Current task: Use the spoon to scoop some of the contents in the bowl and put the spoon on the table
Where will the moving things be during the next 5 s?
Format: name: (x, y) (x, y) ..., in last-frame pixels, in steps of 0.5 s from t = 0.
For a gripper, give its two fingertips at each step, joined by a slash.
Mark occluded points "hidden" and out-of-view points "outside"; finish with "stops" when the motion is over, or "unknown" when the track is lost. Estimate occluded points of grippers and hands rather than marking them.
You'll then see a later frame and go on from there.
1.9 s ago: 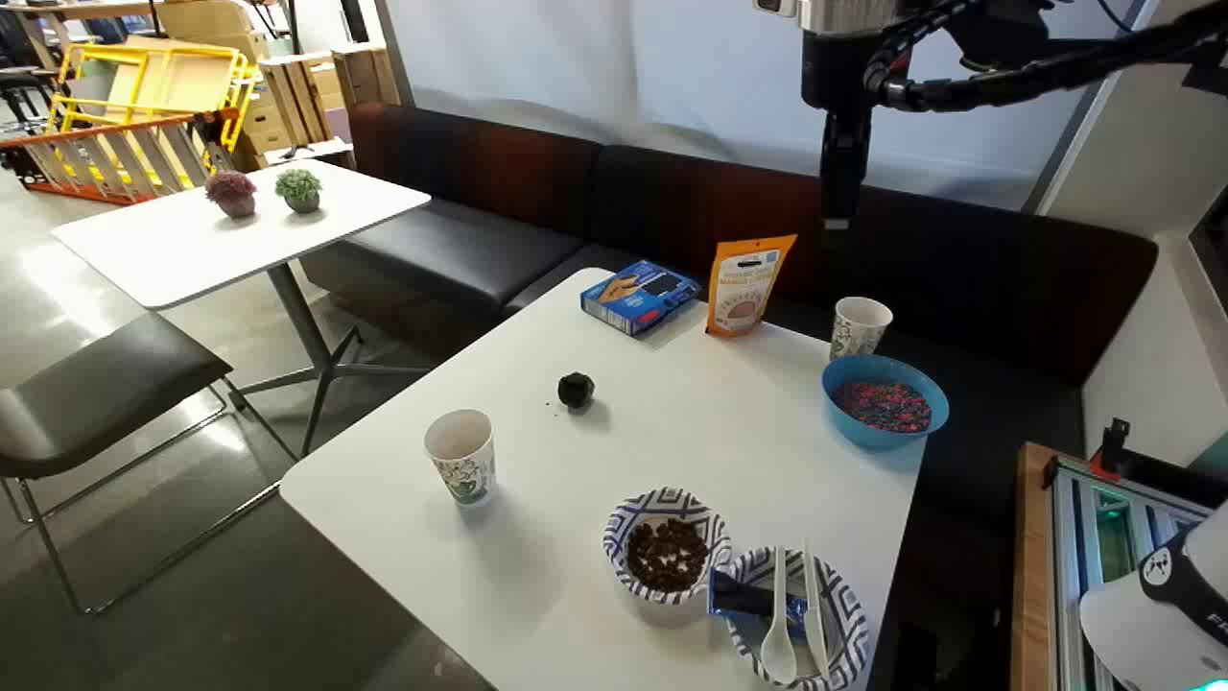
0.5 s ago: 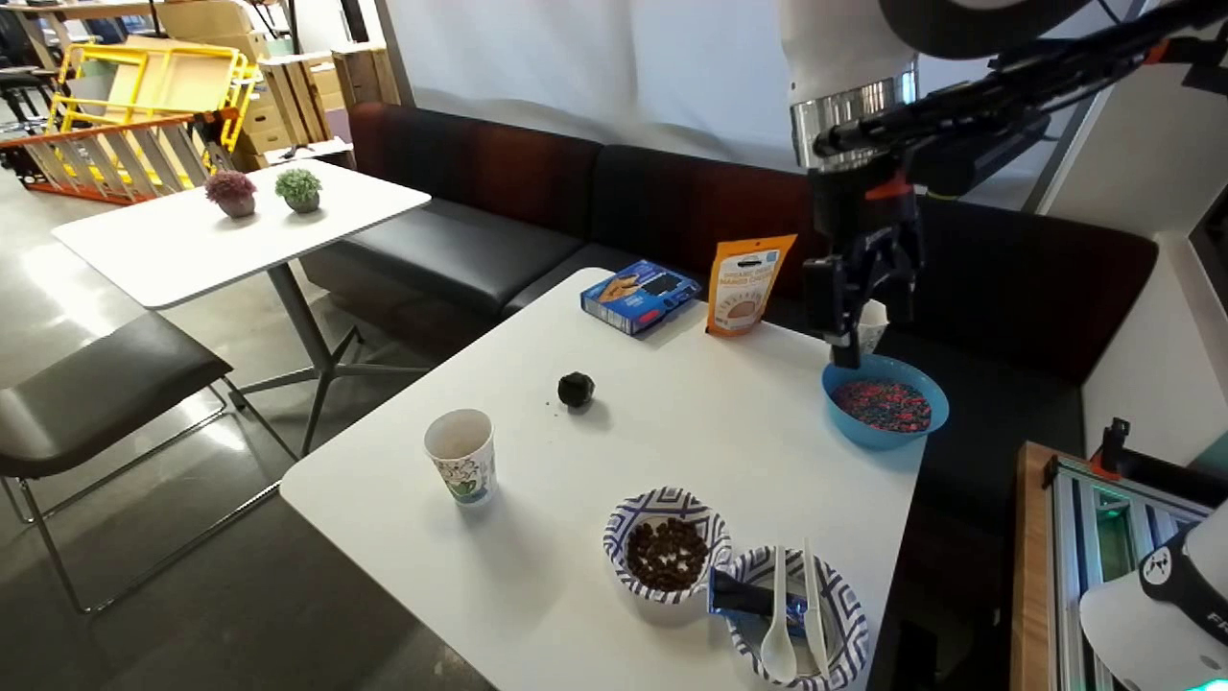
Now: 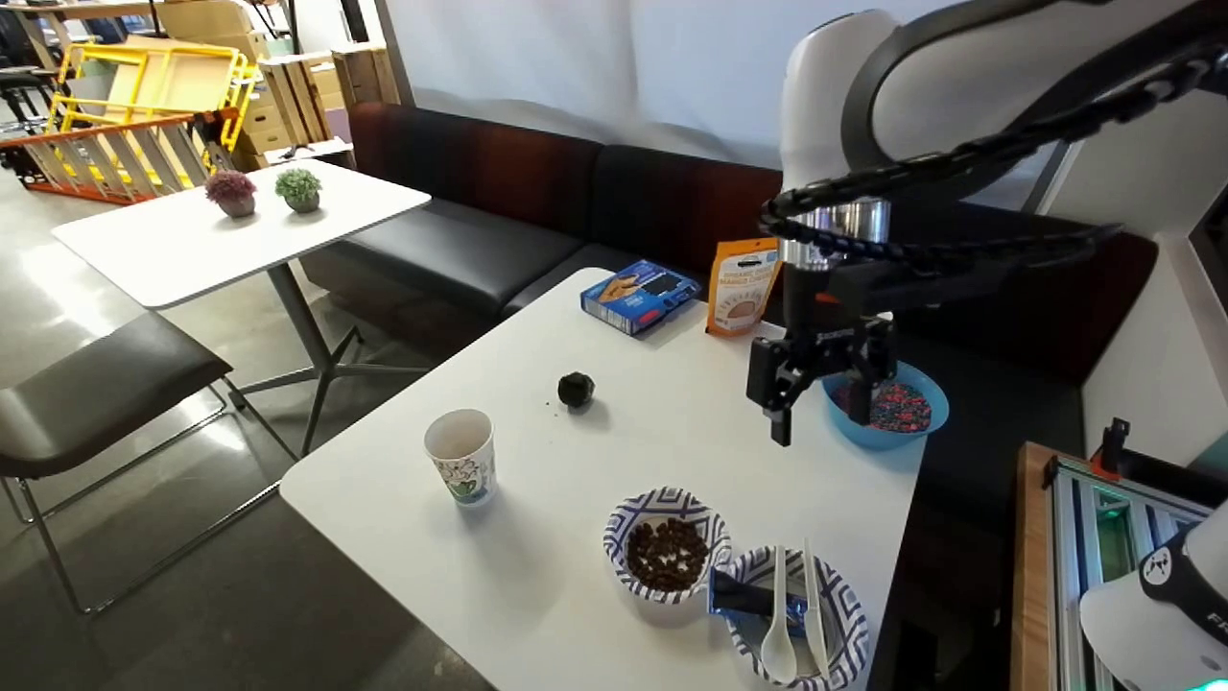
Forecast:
gripper: (856, 421)/(786, 442) (820, 470)/(743, 474) (822, 471)/(745, 474) (853, 523)/(771, 526) (847, 562)/(779, 559) (802, 579)/(773, 575) (792, 601)/(756, 595) (786, 608)/(753, 603) (784, 606)/(752, 601) (789, 607)/(760, 603) (799, 604)/(769, 599)

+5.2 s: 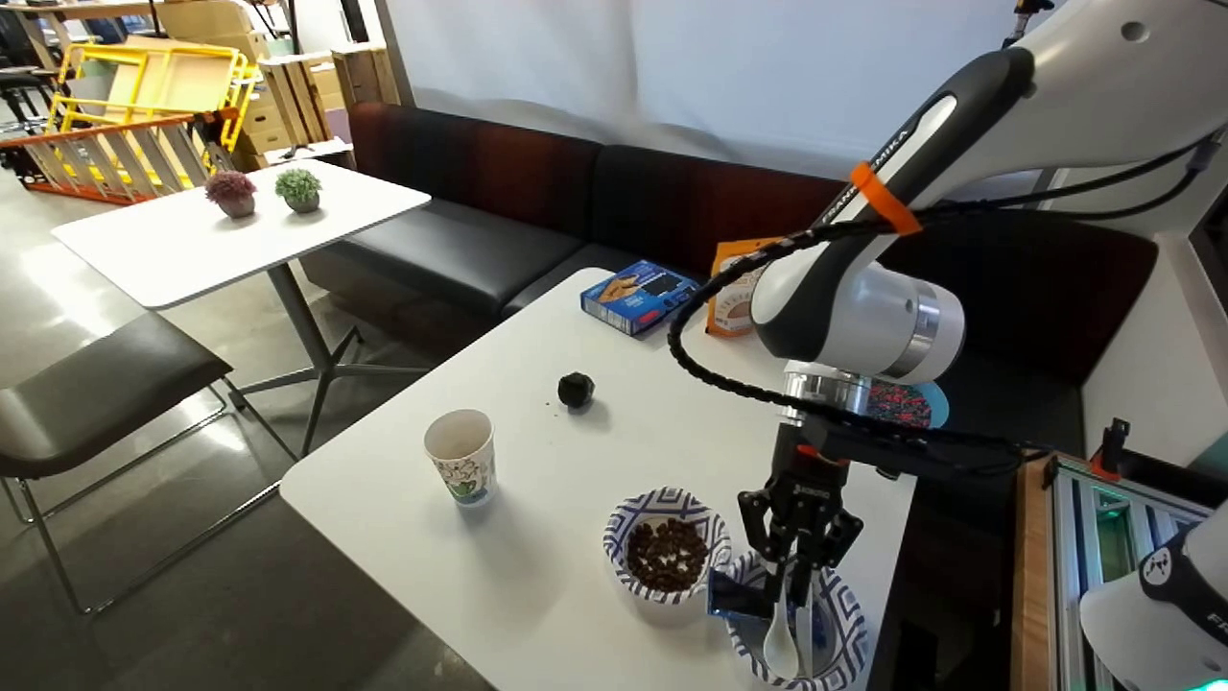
white plastic spoon: (781, 618) (781, 618) (781, 618) (783, 615) (779, 601) (750, 547) (721, 492) (688, 472) (668, 477) (660, 483) (656, 487)
gripper: (798, 603)/(774, 600) (800, 608)/(779, 605) (802, 613)/(781, 611) (795, 614)/(777, 612) (786, 602)/(776, 602) (787, 565)/(777, 565) (735, 487)/(725, 487) (691, 462)/(680, 462) (672, 470)/(662, 472) (662, 475)/(652, 476) (659, 479)/(650, 480)

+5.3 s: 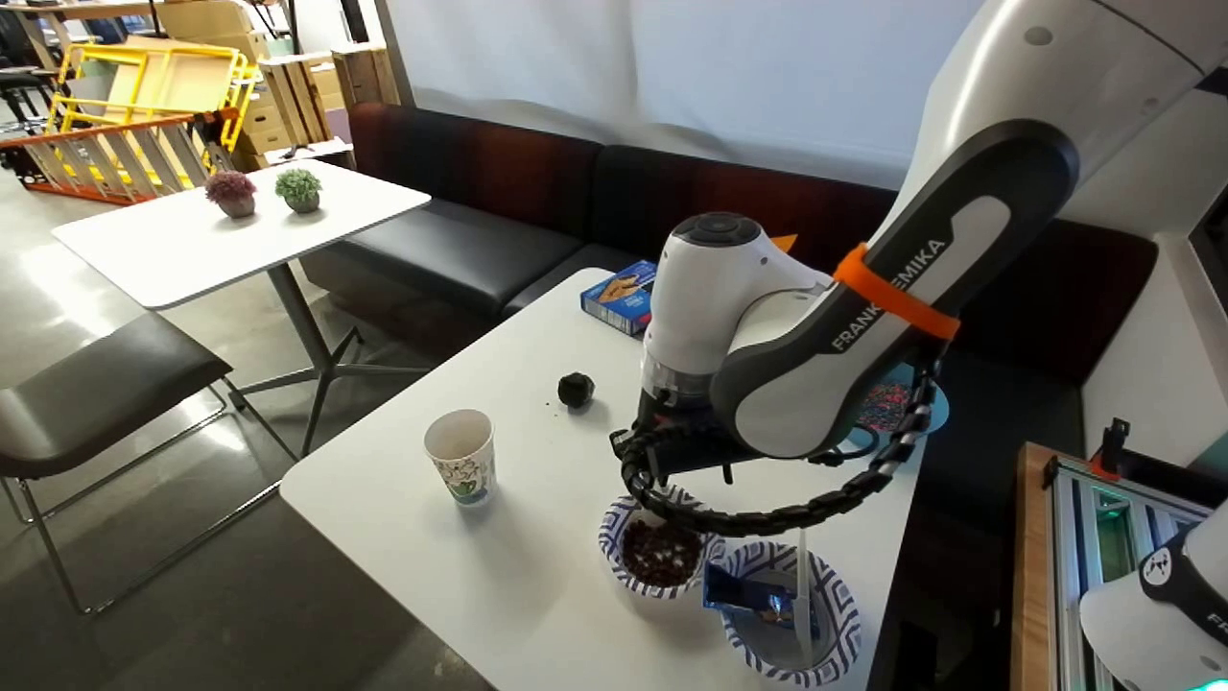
white plastic spoon: (652, 489) (646, 492) (643, 495) (643, 506) (641, 522) (655, 522) (664, 528) (670, 538) (673, 547) (679, 563) (684, 579)
patterned paper bowl of brown beans: (660, 545) (659, 543) (658, 541) (658, 550) (656, 574) (658, 574) (658, 574) (658, 576) (662, 583) (663, 592) (664, 600)
blue snack packet: (756, 599) (756, 599) (756, 599) (757, 599) (767, 608) (767, 608) (767, 608) (768, 609) (771, 610) stops
gripper: (658, 481)/(649, 483) (646, 477)/(637, 479) (649, 474)/(640, 476) (651, 489)/(642, 492) (649, 510)/(640, 512) (660, 514)/(650, 515) (669, 521)/(660, 522) (673, 539)/(663, 540) (677, 546)/(667, 547) (683, 566)/(673, 567) (689, 580)/(679, 581)

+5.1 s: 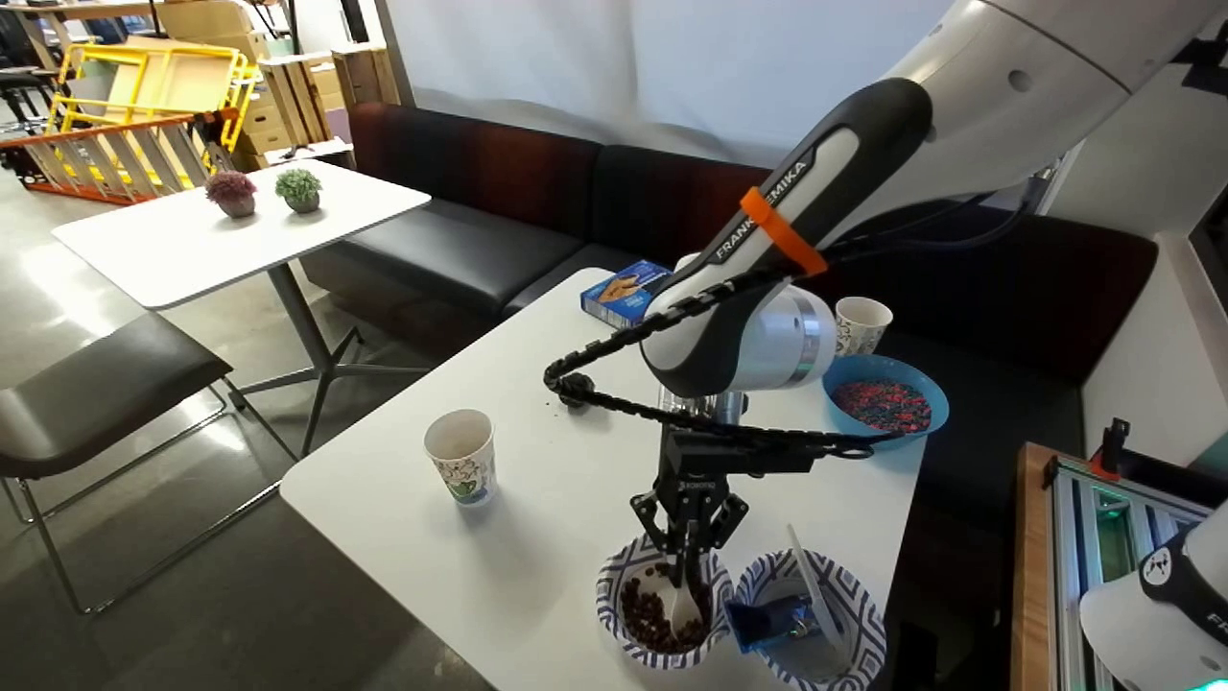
white plastic spoon: (685, 582) (685, 568) (685, 544) (687, 515) (685, 488) (680, 480) (681, 458) (681, 447) (681, 443) (681, 441) (658, 443)
gripper: (689, 581)/(679, 582) (691, 575)/(680, 576) (690, 540)/(679, 539) (697, 519)/(685, 517) (694, 494)/(681, 492) (692, 491)/(679, 489) (680, 464)/(668, 461) (691, 451)/(680, 448) (689, 450)/(678, 448) (689, 450)/(678, 448) (670, 451)/(659, 448)

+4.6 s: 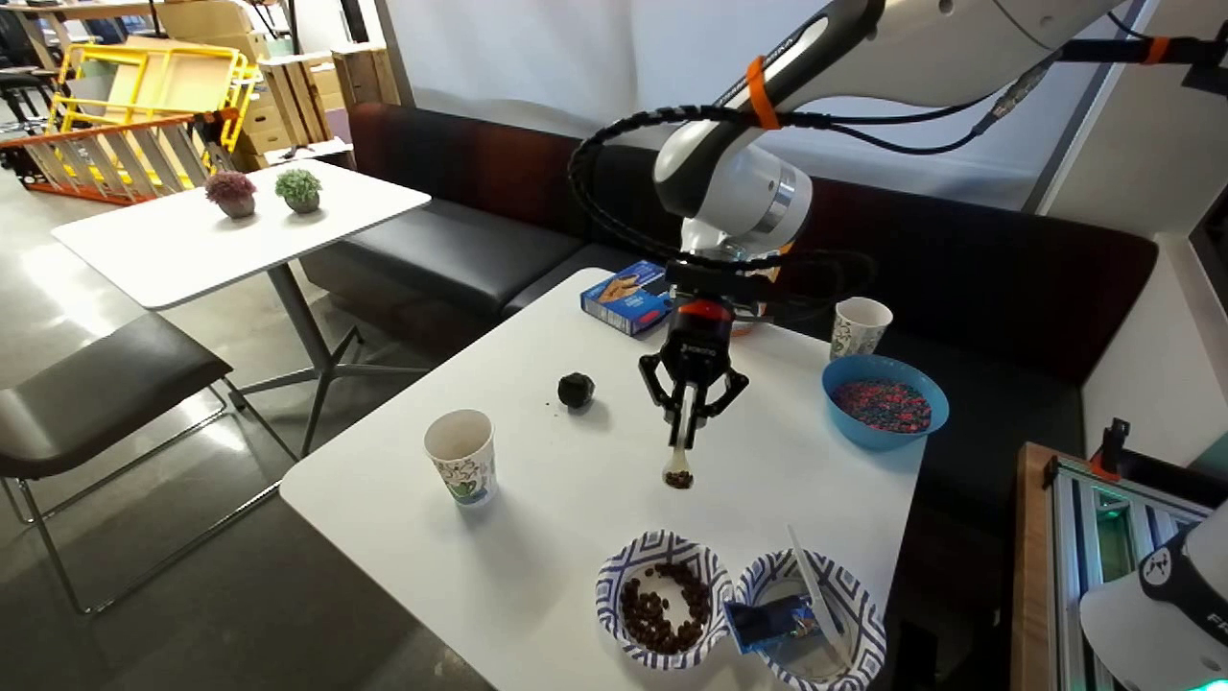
white plastic spoon: (681, 441) (650, 445) (595, 472) (560, 493) (530, 514) (514, 522) (512, 534) stops
gripper: (689, 450)/(678, 448) (660, 454)/(649, 451) (606, 481)/(595, 476) (571, 501)/(561, 496) (543, 519)/(534, 513) (524, 529)/(517, 523) (522, 538)/(515, 532) (525, 544)/(506, 526) (566, 542)/(518, 503) (663, 485)/(599, 452) (752, 474)/(672, 462)

